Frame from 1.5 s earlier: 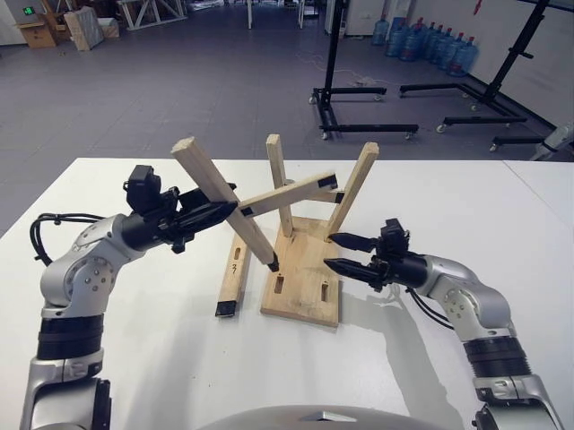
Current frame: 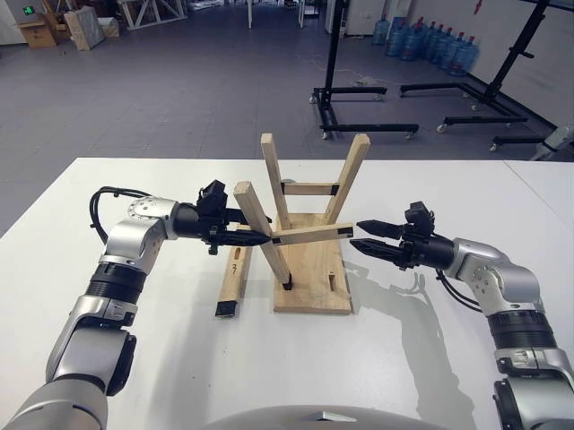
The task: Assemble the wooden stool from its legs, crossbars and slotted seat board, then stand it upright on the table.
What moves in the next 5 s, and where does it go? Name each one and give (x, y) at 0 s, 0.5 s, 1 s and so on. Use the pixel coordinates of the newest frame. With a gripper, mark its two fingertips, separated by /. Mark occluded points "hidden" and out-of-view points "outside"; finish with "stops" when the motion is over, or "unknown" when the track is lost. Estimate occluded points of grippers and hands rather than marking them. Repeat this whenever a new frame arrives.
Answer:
wooden leg with attached crossbar: (277, 234) (285, 239) (292, 245) (298, 249) (311, 257) (309, 261) stops
slotted wooden leg marked 3: (236, 265) (237, 266) (238, 266) (238, 266) (237, 266) (237, 266) (229, 263) (238, 245) (261, 218) (283, 190) (289, 189)
left gripper: (271, 219)/(272, 238) (279, 225)/(281, 246) (287, 231)/(291, 253) (290, 238)/(295, 261) (253, 254)/(266, 276) (226, 246)/(248, 261) (219, 261)/(239, 267) (226, 254)/(242, 259) (247, 230)/(257, 239) (267, 207)/(273, 219) (271, 205)/(277, 219)
right gripper: (356, 224)/(349, 242) (343, 238)/(337, 259) (331, 252)/(325, 276) (323, 260)/(318, 286) (324, 254)/(314, 278) (331, 259)/(315, 276) (335, 264)/(318, 277) (331, 241)/(317, 253) (323, 204)/(313, 215) (315, 167)/(308, 176) (313, 163)/(307, 169)

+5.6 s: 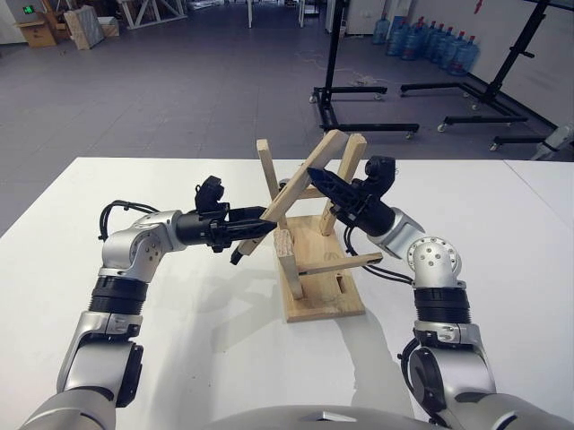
wooden leg with attached crossbar: (306, 263) (306, 263) (306, 263) (305, 264) (298, 264) (291, 262) (287, 260) (283, 256) (281, 254) stops
slotted wooden leg marked 3: (290, 196) (334, 212) (378, 228) (390, 241) (388, 251) (384, 257) (382, 259) (377, 261) (374, 260) (371, 259) (361, 258)
left gripper: (272, 210)/(277, 225) (259, 242)/(268, 260) (247, 274)/(259, 296) (266, 283)/(283, 300) (263, 277)/(283, 289) (257, 270)/(277, 281) (256, 261)/(276, 272) stops
right gripper: (314, 168)/(307, 169) (356, 186)/(347, 192) (397, 203)/(387, 215) (405, 217)/(398, 232) (394, 227)/(394, 248) (385, 232)/(389, 257) (384, 236)/(387, 261) (379, 240)/(381, 266) (376, 237)/(377, 264) (372, 237)/(374, 264) (358, 238)/(361, 264)

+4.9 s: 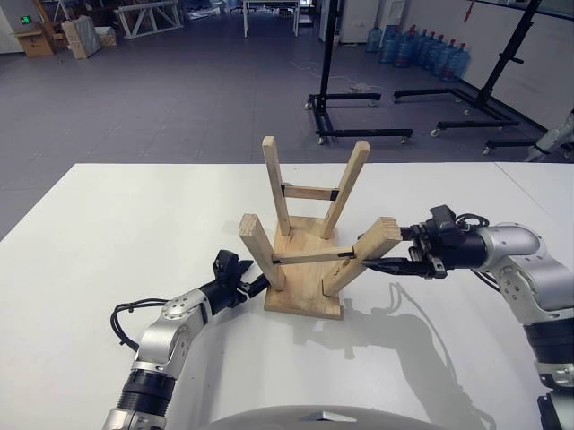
wooden stool seat with two legs and crossbar: (309, 235) (310, 236) (324, 240) (325, 241) (326, 241) (326, 242) (313, 219) stops
wooden leg with attached crossbar: (277, 253) (281, 254) (294, 260) (299, 262) (303, 263) (306, 263) (330, 234) (333, 233) stops
slotted wooden leg marked 3: (361, 257) (361, 260) (387, 272) (394, 276) (397, 276) (398, 275) (393, 221) stops
left gripper: (254, 261)/(274, 271) (256, 262)/(276, 272) (266, 264)/(286, 278) (268, 265)/(287, 278) (269, 267)/(289, 281) (270, 271)/(291, 284) (271, 271)/(294, 282) (267, 267)/(291, 278) (250, 166)/(282, 178) (281, 182)/(312, 197) (288, 183)/(320, 200)
right gripper: (359, 236)/(361, 262) (356, 244)/(358, 270) (356, 254)/(359, 293) (368, 285)/(365, 320) (370, 299)/(362, 332) (364, 302)/(353, 332) (382, 254)/(364, 277) (400, 277)/(384, 299) (438, 202)/(414, 214) (445, 145)/(417, 159) (430, 148)/(395, 168)

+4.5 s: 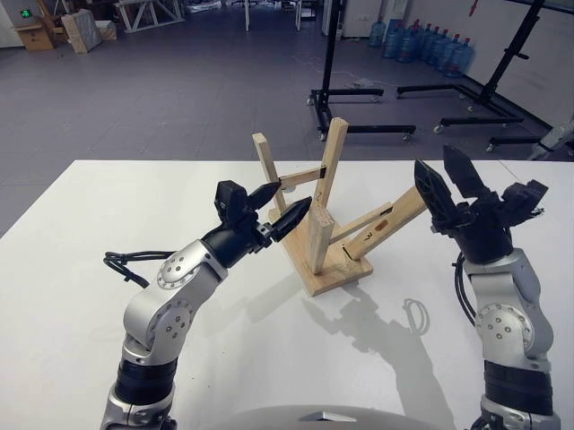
wooden leg with attached crossbar: (332, 232) (336, 232) (340, 231) (343, 231) stops
slotted wooden leg marked 3: (395, 219) (395, 218) (396, 217) (397, 216) (397, 214) (397, 213) (394, 211) stops
left gripper: (281, 182)/(312, 197) (288, 183)/(320, 200) (296, 184)/(328, 203) (303, 186)/(334, 205) stops
right gripper: (445, 145)/(417, 159) (430, 148)/(395, 168) (415, 151)/(373, 176) (408, 146)/(359, 176) (430, 111)/(378, 145) (522, 113)/(456, 128) (507, 125)/(445, 142) (505, 118)/(443, 138) (498, 108)/(437, 129) (452, 119)/(402, 148) (423, 140)/(383, 171)

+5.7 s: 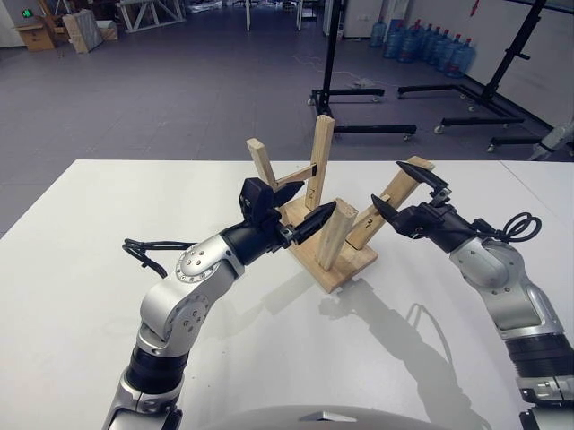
wooden stool seat with two legs and crossbar: (312, 215) (313, 215) (311, 215) (310, 214) (309, 214) (307, 213) (308, 217) (301, 223) (302, 238) (303, 231) (311, 223)
wooden leg with attached crossbar: (343, 228) (343, 228) (344, 228) (344, 228) (344, 228) (344, 227) (346, 232) (361, 247) (362, 258) (379, 216) (398, 192)
slotted wooden leg marked 3: (389, 203) (390, 203) (390, 202) (389, 200) (389, 199) (388, 198) (390, 202) (391, 198) (388, 216) (357, 186) (350, 162)
left gripper: (304, 182)/(336, 202) (305, 182)/(337, 202) (306, 182)/(338, 202) (307, 182)/(339, 202) (307, 188)/(338, 209) (313, 201)/(341, 223) (322, 208)/(348, 233) (342, 227)/(366, 259) (346, 231)/(369, 266) (289, 216)/(313, 240) (244, 205)/(270, 220)
right gripper: (396, 161)/(371, 194) (417, 104)/(379, 142) (435, 100)/(396, 127) (452, 103)/(414, 118) (447, 111)/(411, 122) (420, 119)/(388, 137) (423, 115)/(389, 138) (424, 105)/(386, 129) (421, 127)/(385, 149) (387, 155)/(357, 181) (364, 165)/(337, 195)

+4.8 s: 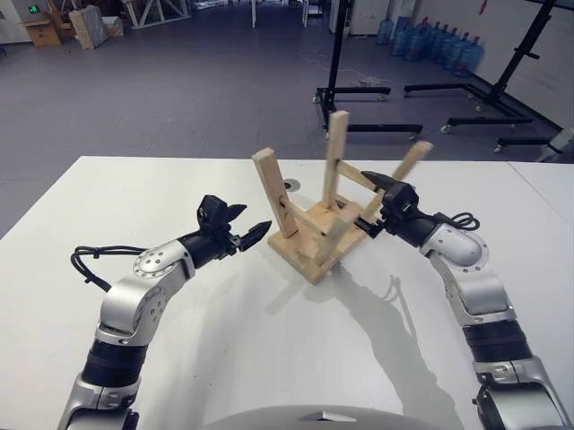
wooden stool seat with two legs and crossbar: (303, 224) (323, 222) (318, 221) (317, 221) (309, 221) (307, 221) (306, 221) (305, 223) (301, 242) (301, 295) (287, 298)
wooden leg with attached crossbar: (393, 184) (406, 203) (401, 202) (399, 204) (390, 218) (387, 222) (386, 222) (386, 223) (387, 229) (389, 251) (361, 249)
slotted wooden leg marked 3: (335, 159) (374, 167) (369, 167) (367, 167) (378, 178) (381, 180) (381, 180) (379, 181) (367, 196) (357, 250) (341, 270)
left gripper: (247, 206)/(272, 221) (241, 204)/(267, 219) (244, 222)/(268, 238) (248, 233)/(270, 249) (256, 230)/(274, 252) (265, 220)/(278, 246) (273, 214)/(280, 238) (275, 222)/(279, 235) (269, 242)/(272, 252) (254, 275)/(258, 283) (244, 273)/(248, 280)
right gripper: (361, 172)/(336, 201) (368, 155)/(338, 185) (404, 254)/(388, 273) (379, 218)/(367, 242) (365, 234)/(351, 259) (365, 236)/(350, 262) (367, 234)/(353, 257) (364, 242)/(353, 253) (366, 257)/(356, 270) (379, 294)/(371, 308) (363, 285)/(353, 297)

